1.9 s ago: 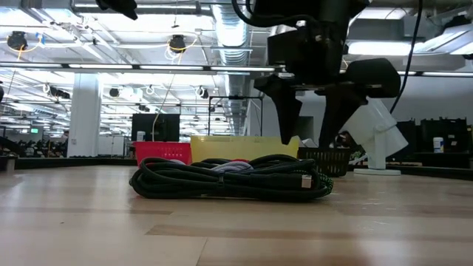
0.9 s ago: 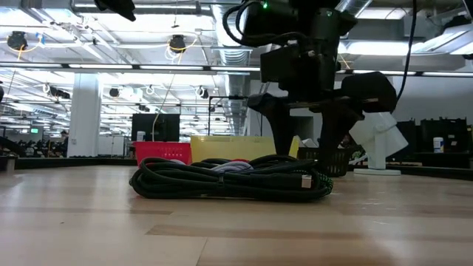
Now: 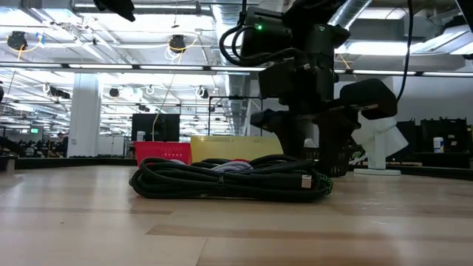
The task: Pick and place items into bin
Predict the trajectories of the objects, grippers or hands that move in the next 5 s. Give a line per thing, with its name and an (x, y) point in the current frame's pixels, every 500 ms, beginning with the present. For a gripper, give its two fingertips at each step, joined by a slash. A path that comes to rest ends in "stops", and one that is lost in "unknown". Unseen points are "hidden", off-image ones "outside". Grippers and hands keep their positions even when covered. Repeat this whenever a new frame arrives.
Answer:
black power adapter: hidden hidden (276, 123) (229, 76) (201, 50) (185, 28) (180, 54) hidden hidden hidden hidden
robot's right gripper: (319, 179)/(293, 179) (313, 161)/(294, 164) (283, 127)/(270, 130) (226, 74)/(220, 76) (195, 49)/(194, 50) (180, 28)/(180, 31) (176, 54)/(177, 56) (174, 49)/(176, 52) (180, 59)/(182, 62) (223, 78)/(221, 87) (211, 89)/(213, 96)

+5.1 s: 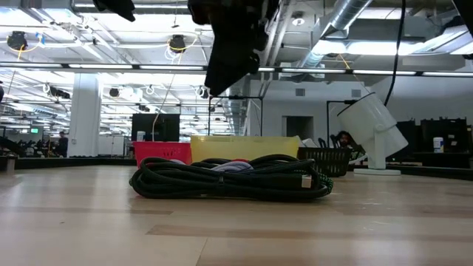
black cable with red strap: (244, 171) (244, 171) (244, 171) (256, 171) (265, 171) (253, 133) (234, 117) (220, 130) hidden hidden hidden
robot's right gripper: (208, 88)/(212, 96) (229, 115)/(237, 121) (233, 138)/(240, 143) (225, 146)/(233, 151) (234, 208)/(242, 206) (224, 152)/(226, 153) (206, 85)/(208, 86) (225, 105)/(232, 108) (240, 115)/(248, 117) (241, 86)/(249, 92) (194, 147)/(206, 151)

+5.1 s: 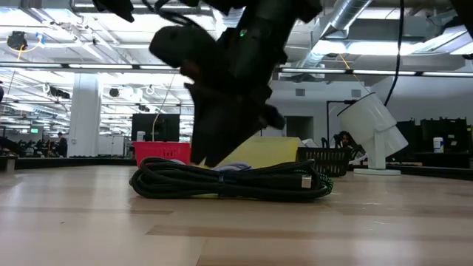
robot's right gripper: (193, 162)/(205, 166) (186, 190)/(199, 194) (193, 187)/(197, 188) (199, 130)/(203, 131) (244, 108)/(248, 108) (249, 114)/(255, 112) (243, 107)/(250, 106) (219, 71)/(227, 76) (224, 15)/(232, 29) (209, 56)/(218, 67) (224, 122)/(230, 125)

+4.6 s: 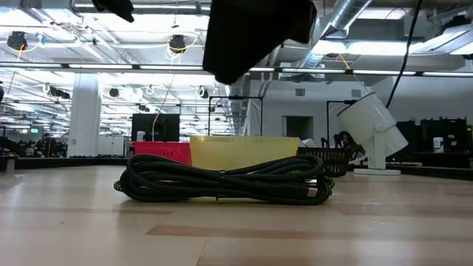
black coiled USB cable: (225, 181) (225, 181) (225, 181) (225, 181) (226, 181) (230, 183) (234, 184) (240, 175) (229, 180) (220, 188) (220, 188)
robot's right gripper: (211, 69)/(220, 79) (227, 133)/(233, 135) (211, 147)/(217, 148) (211, 149)/(217, 149) (221, 180)/(226, 177) (223, 190)/(229, 188) (226, 191)/(228, 190) (229, 193)/(232, 193) (206, 113)/(206, 113) (215, 82)/(218, 88) (200, 116)/(218, 134)

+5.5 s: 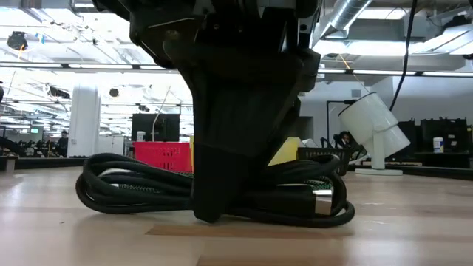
black coiled USB cable: (215, 191) (219, 190) (207, 133) (213, 112) (233, 116) (240, 129) (240, 148) (240, 167) (240, 167) (240, 167) hidden
robot's right gripper: (213, 242)/(227, 232) (214, 232)/(222, 228) (173, 168)/(183, 170) (208, 105)/(213, 103) (234, 121)/(238, 118) (238, 129)/(244, 125) (236, 129)/(246, 124) (245, 123)/(253, 117) (172, 91)/(186, 92) (206, 161)/(215, 154) (227, 213)/(235, 202)

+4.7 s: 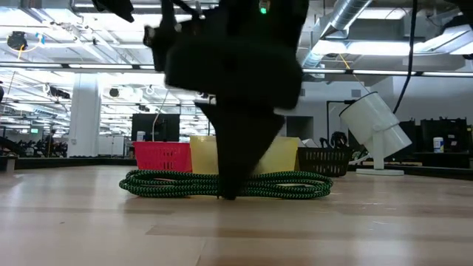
green braided cable: (225, 184) (226, 185) (226, 186) (239, 140) (256, 82) (250, 85) (246, 100) (246, 142) (247, 166) stops
robot's right gripper: (229, 197)/(235, 185) (220, 213)/(228, 206) (196, 202)/(201, 200) (204, 176)/(207, 175) (240, 93)/(242, 93) (241, 89)/(242, 88) (247, 106)/(250, 105) (235, 106)/(241, 104) (245, 102)/(248, 99) outside outside

